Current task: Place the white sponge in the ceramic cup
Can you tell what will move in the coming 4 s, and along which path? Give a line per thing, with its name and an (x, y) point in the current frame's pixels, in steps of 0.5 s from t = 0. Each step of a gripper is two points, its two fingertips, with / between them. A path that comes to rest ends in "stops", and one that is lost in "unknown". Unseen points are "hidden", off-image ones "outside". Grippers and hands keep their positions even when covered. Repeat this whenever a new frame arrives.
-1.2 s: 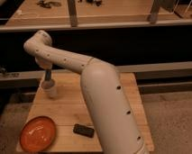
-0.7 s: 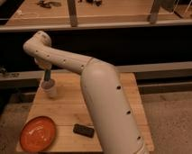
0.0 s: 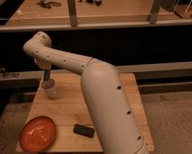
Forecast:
blue-white sponge: (47, 74) (48, 74) (51, 75) (53, 78) stops
robot's right gripper: (50, 68)/(41, 68) (50, 68)/(41, 68) (50, 68)/(40, 68) (44, 69)/(39, 69) stops

